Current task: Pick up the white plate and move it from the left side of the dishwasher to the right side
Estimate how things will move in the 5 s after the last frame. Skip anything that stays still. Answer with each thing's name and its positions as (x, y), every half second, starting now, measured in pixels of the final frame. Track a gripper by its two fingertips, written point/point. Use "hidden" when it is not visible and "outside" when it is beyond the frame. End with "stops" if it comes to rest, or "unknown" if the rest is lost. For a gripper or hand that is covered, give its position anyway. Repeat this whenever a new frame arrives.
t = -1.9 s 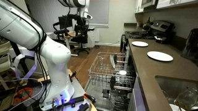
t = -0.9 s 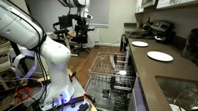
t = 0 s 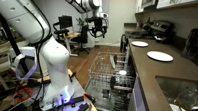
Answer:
gripper: (103, 38)/(96, 38) (112, 39)/(105, 39) (114, 43)/(107, 42) (112, 47)/(105, 46) (112, 49)/(105, 49) (111, 50)/(104, 50) (110, 51)/(104, 51) (111, 54)/(104, 54) (113, 55)/(106, 55) (114, 55)/(107, 56) (114, 56)/(108, 56)

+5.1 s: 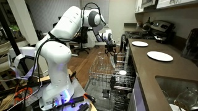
gripper: (114, 56)/(108, 56) (114, 57)/(109, 57) (113, 58)/(111, 58) (112, 58)/(111, 58) (112, 58)/(111, 58) (111, 56)/(110, 56) (111, 54)/(109, 54) (112, 54)/(108, 54) (113, 54)/(107, 54) (114, 55)/(108, 56) (113, 57)/(110, 57)

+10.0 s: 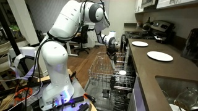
white plate: (112, 63) (113, 63) (113, 62) (113, 60) (111, 59) (110, 58) (108, 58) (108, 59) (107, 60) (107, 61) (103, 62)
gripper: (111, 58)/(111, 58) (111, 58)/(111, 58) (111, 58)/(111, 58) (111, 56)/(111, 56) (111, 55)/(110, 55) (109, 54)/(109, 54) (107, 53)/(107, 52) (105, 53)/(105, 53) (105, 54)/(105, 54) (106, 55)/(105, 55) (103, 55)/(102, 55)

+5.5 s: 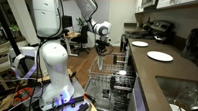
white plate: (100, 62) (101, 63) (101, 64) (100, 66) (101, 67) (101, 68) (101, 69) (101, 70) stops
gripper: (99, 56)/(99, 56) (100, 56)/(99, 56) (100, 58)/(100, 57) (100, 59)/(99, 59) (100, 60)/(100, 60) (100, 61)/(100, 61) (100, 62)/(100, 62) (100, 64)/(100, 64) (100, 65)/(100, 64) (101, 65)/(100, 65) (102, 65)/(100, 65)

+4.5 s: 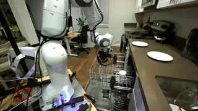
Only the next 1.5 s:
gripper: (101, 65)/(100, 65) (102, 65)/(100, 65) (104, 65)/(99, 63) (106, 63)/(99, 61)

